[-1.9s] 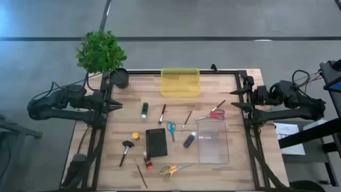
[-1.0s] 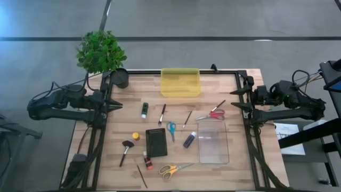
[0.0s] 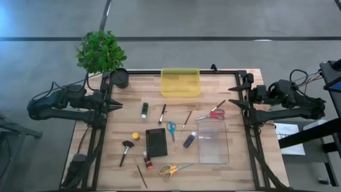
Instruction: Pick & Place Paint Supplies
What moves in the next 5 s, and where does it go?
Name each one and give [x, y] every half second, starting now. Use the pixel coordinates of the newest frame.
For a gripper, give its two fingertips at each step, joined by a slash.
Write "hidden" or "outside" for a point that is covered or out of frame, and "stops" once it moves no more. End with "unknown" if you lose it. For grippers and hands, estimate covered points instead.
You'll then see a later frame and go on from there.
robot's left gripper: [124, 105]/[123, 107] [124, 102]/[124, 105] [127, 98]/[127, 100] [132, 99]/[133, 100] [137, 101]/[137, 103] [127, 87]/[127, 90] [143, 96]/[143, 99] [146, 107]/[145, 110] [145, 114]/[144, 117] [145, 122]/[144, 124] [145, 121]/[144, 124]
robot's right gripper: [226, 101]/[226, 91] [232, 114]/[225, 106] [241, 116]/[234, 107] [240, 117]/[232, 109] [229, 121]/[223, 113] [226, 119]/[224, 111] [222, 118]/[222, 110] [220, 116]/[220, 109] [224, 112]/[226, 105] [223, 110]/[228, 107] [220, 109]/[225, 105]

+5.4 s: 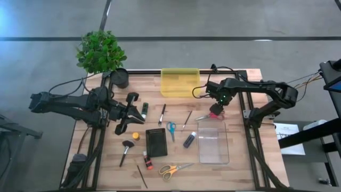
pink-handled scissors: [213, 115] [213, 116] [214, 118] [211, 113] [208, 110] [207, 112] [202, 103] [190, 89] [183, 85] stops
robot's right gripper: [219, 109]/[223, 104] [219, 112]/[223, 107] [218, 113]/[222, 108] [219, 112]/[222, 109] [219, 112]/[220, 112] [218, 113]/[218, 112] [212, 104]/[213, 104] [197, 86]/[197, 86] [197, 81]/[197, 81] [197, 77]/[197, 77] [195, 87]/[195, 87]

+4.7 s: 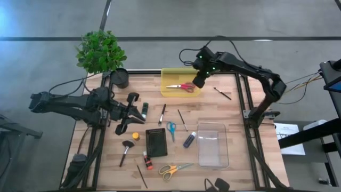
robot's right gripper: [196, 78]/[196, 78] [193, 94]/[193, 94] [185, 108]/[185, 108] [178, 111]/[178, 109] [180, 117]/[179, 112] [179, 124]/[176, 116] [178, 132]/[175, 125] [177, 135]/[174, 129] stops

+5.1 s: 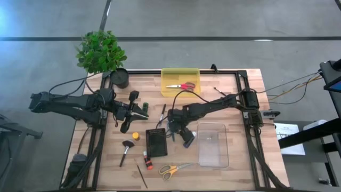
blue-handled scissors: [172, 130] [172, 130] [172, 131] [172, 131] [172, 130] [176, 129] hidden [189, 102] hidden hidden [189, 102]
robot's right gripper: [177, 133]/[174, 127] [178, 134]/[174, 127] [178, 135]/[175, 129] [176, 133]/[174, 128] [177, 130]/[177, 129] [178, 126]/[178, 126] [178, 108]/[178, 108] [180, 92]/[180, 92] [185, 107]/[185, 107] [184, 110]/[184, 104] [183, 111]/[183, 105]

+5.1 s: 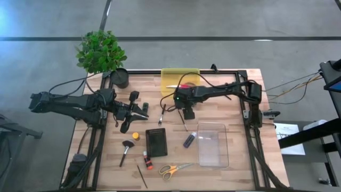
blue-handled scissors: [189, 102] [189, 102] [190, 103] [191, 105] [191, 105] [192, 107] [192, 110] [191, 107] stops
robot's right gripper: [183, 110]/[183, 104] [183, 108]/[183, 101] [186, 110]/[186, 104] [187, 112]/[187, 106] [187, 111]/[187, 106] [187, 109]/[187, 108] [187, 112]/[187, 112] [181, 92]/[181, 91] [182, 101]/[182, 101] [187, 108]/[186, 103] [193, 107]/[193, 102]

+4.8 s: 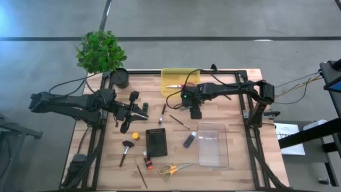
blue-handled scissors: [191, 107] [191, 107] [191, 107] [191, 107] [191, 107] hidden hidden [187, 84] [186, 87] [185, 89] [185, 90]
clear plastic bin: [213, 145] [213, 145] [213, 145] [213, 145] [213, 146] [214, 150] [214, 152] stops
robot's right gripper: [191, 110]/[191, 104] [196, 108]/[196, 102] [195, 111]/[196, 106] [194, 114]/[194, 109] [194, 114]/[194, 113] [192, 117]/[192, 117] [183, 107]/[183, 107] [186, 86]/[186, 85] [186, 86]/[187, 81] [201, 116]/[201, 110] [203, 137]/[203, 131]

